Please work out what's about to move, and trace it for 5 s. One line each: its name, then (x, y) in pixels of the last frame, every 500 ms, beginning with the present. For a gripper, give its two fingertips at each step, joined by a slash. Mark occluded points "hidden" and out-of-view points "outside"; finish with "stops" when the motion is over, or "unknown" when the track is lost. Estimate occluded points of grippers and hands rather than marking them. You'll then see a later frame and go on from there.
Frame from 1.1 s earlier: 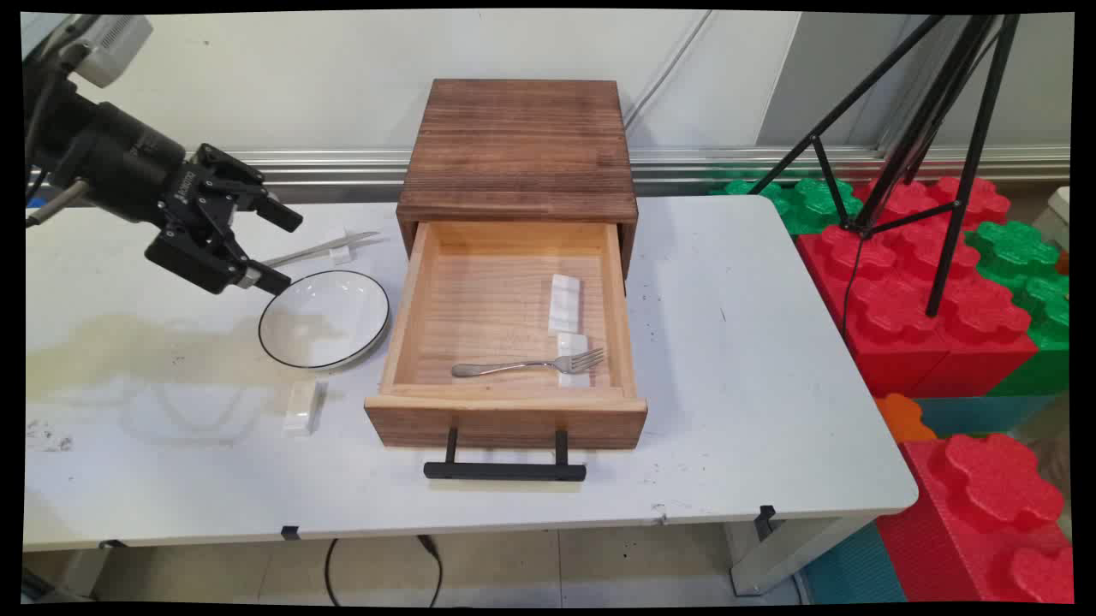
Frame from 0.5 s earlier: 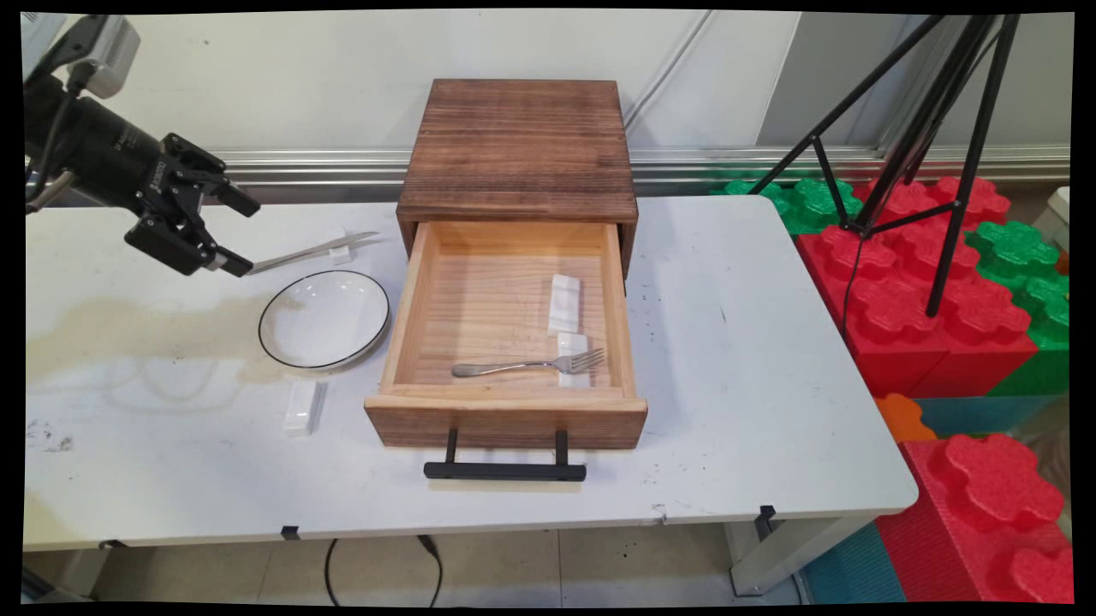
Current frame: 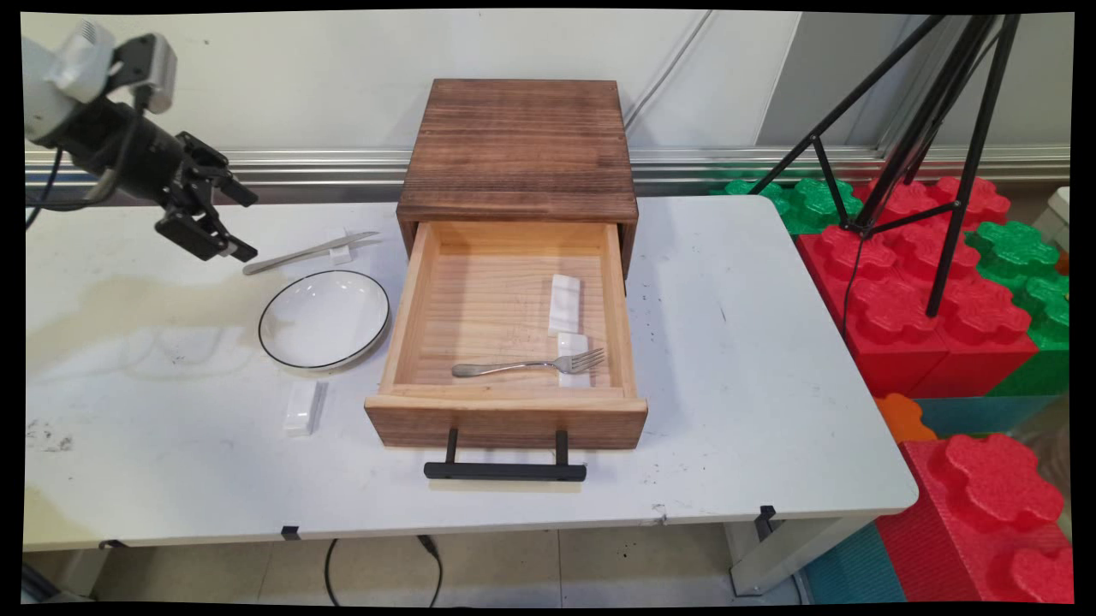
silver table knife: (310, 252) (310, 252) (310, 252) (310, 252) (310, 252) (310, 252) (308, 252) (302, 246) (289, 237) (276, 227) (309, 216)
black robot gripper: (254, 255)/(254, 200) (270, 254)/(268, 204) (281, 259)/(278, 211) (289, 262)/(285, 218) (302, 261)/(300, 228) (315, 260)/(313, 239) (308, 258)/(310, 248) (303, 253)/(305, 242) (290, 243)/(292, 233) (276, 234)/(279, 224) (307, 225)/(311, 214)

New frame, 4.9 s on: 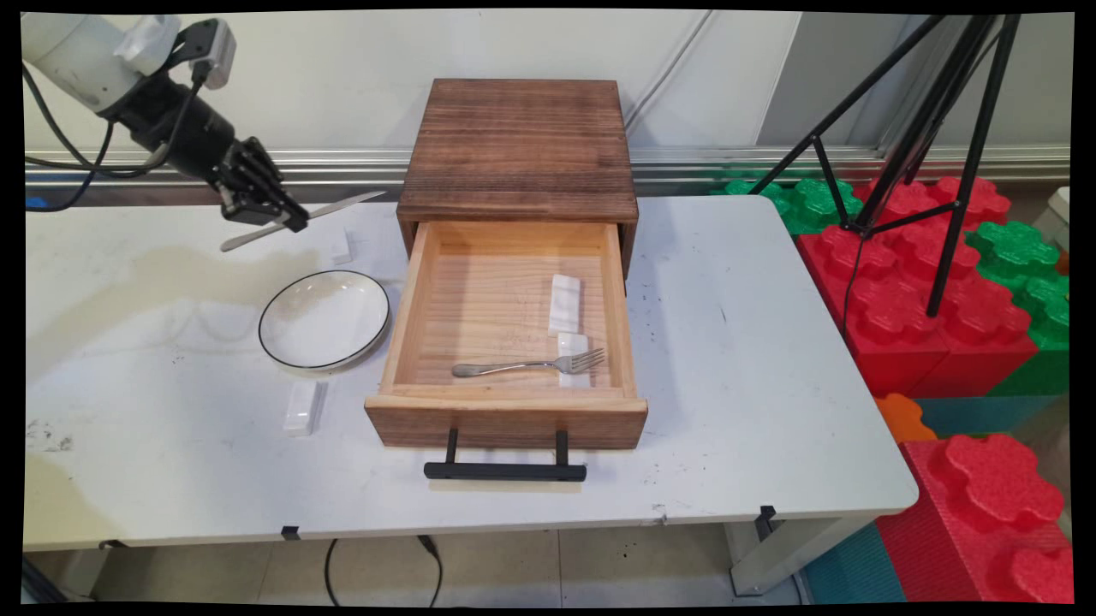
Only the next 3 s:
silver table knife: (301, 217) (366, 211) (444, 220) (504, 242) (529, 272) (532, 287) (528, 295)
black robot gripper: (300, 226)/(303, 216) (361, 221)/(366, 209) (438, 230)/(442, 218) (497, 252)/(501, 240) (525, 280)/(529, 268) (528, 297)/(532, 286) (525, 304)/(528, 293)

